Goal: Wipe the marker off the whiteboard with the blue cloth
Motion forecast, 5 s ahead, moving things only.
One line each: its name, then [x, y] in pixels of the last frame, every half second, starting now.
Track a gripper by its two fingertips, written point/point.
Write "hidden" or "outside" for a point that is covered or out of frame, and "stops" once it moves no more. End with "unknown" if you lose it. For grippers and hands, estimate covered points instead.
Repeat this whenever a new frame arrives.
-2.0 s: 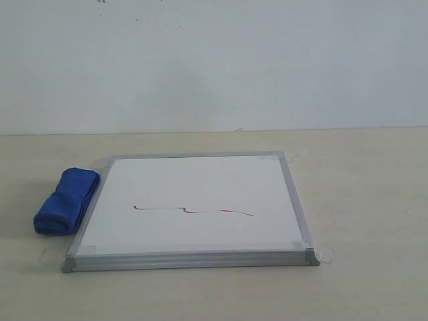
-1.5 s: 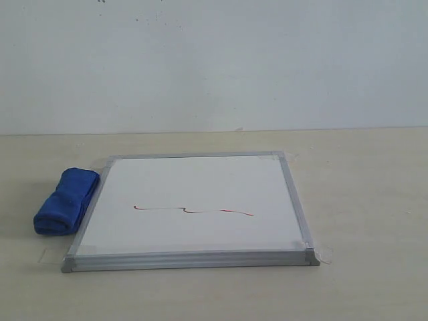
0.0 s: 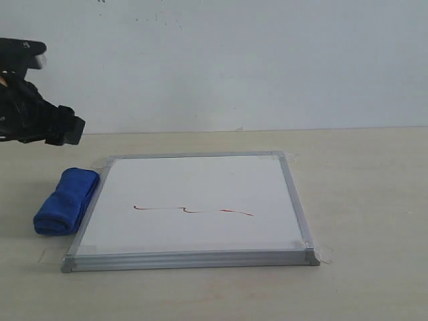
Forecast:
rolled blue cloth: [67, 202] [67, 202] [67, 202] [67, 202] [67, 202] [67, 202] [61, 200] [70, 193] [103, 188] [114, 192] [125, 197]
robot's left gripper: [40, 131]/[79, 139] [48, 160]/[87, 169] [52, 178]/[90, 187] [54, 186]/[100, 196] [56, 183]/[100, 193] [57, 191]/[101, 201] [66, 194]/[90, 199] [55, 153]/[68, 158] [126, 193]/[136, 200] [170, 201]/[179, 209] [127, 192]/[138, 198]

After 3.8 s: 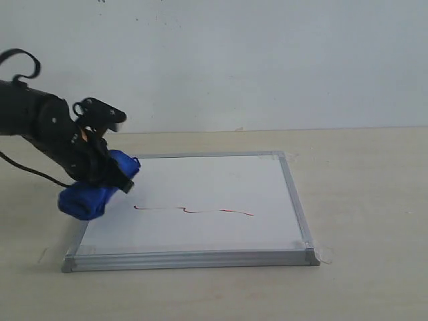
rolled blue cloth: [98, 186] [109, 190] [121, 195] [130, 195] [138, 194] [109, 187] [177, 205] [162, 199] [179, 204] [182, 205] [168, 199]
robot's left gripper: [107, 177]/[117, 184] [139, 196]/[148, 203] [174, 203]/[183, 211] [105, 190]/[116, 195] [157, 194]/[166, 202] [102, 180]/[112, 185] [204, 204]/[212, 213] [137, 191]/[148, 195] [150, 195]/[160, 199] [169, 195]/[180, 199] [165, 197]/[175, 203]

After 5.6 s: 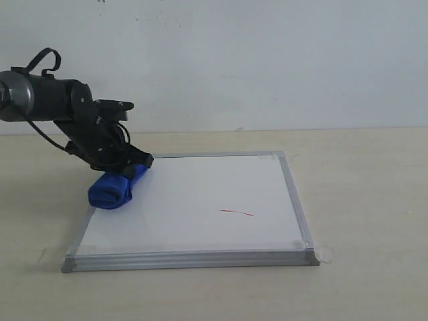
rolled blue cloth: [118, 183] [162, 201] [155, 185] [201, 195] [176, 191] [201, 198] [208, 201] [187, 197] [165, 194] [210, 209] [195, 207]
robot's left gripper: [126, 174]/[137, 176] [168, 195]/[178, 199] [163, 179]/[172, 182] [206, 188]/[216, 192] [184, 185]/[194, 189] [188, 188]/[197, 194] [196, 186]/[205, 193] [209, 197]/[218, 204] [181, 185]/[190, 191] [196, 195]/[207, 200] [229, 204]/[239, 211]

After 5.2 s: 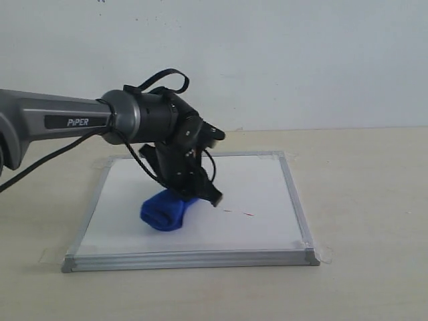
rolled blue cloth: [173, 203] [188, 213] [226, 215] [225, 206] [216, 200] [214, 198] [212, 198] [211, 197] [207, 197] [187, 193] [216, 204]
robot's left gripper: [181, 192]/[190, 199] [196, 200]/[206, 208] [249, 214]/[259, 225] [190, 173]/[199, 180] [220, 181]/[231, 187] [189, 182]/[198, 190] [260, 206]/[270, 215] [198, 185]/[208, 190] [256, 212]/[264, 221] [152, 180]/[163, 182] [227, 195]/[238, 200]

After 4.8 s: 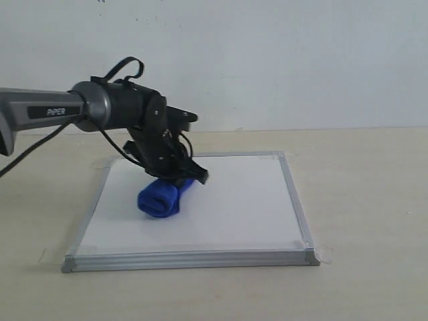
rolled blue cloth: [168, 189] [240, 213] [232, 213] [238, 203] [285, 183] [314, 174] [318, 184] [321, 193] [324, 199] stops
robot's left gripper: [175, 185]/[185, 189] [265, 210]/[276, 216] [213, 198]/[223, 203] [270, 219]/[282, 223] [306, 175]/[319, 172] [310, 168]/[321, 161] [308, 172]/[318, 165] [327, 178]/[337, 171] [320, 186]/[330, 179] stops

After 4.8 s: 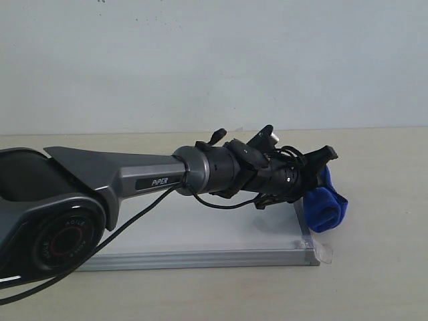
robot's left gripper: [322, 188]/[332, 181] [322, 188]/[332, 181] [312, 195]/[343, 173] [312, 200]/[343, 178] [299, 206]/[329, 188] [295, 198]/[312, 194] [268, 204]/[271, 204] [202, 246]/[205, 246] [125, 310]/[128, 311] outside [17, 189]/[20, 190]

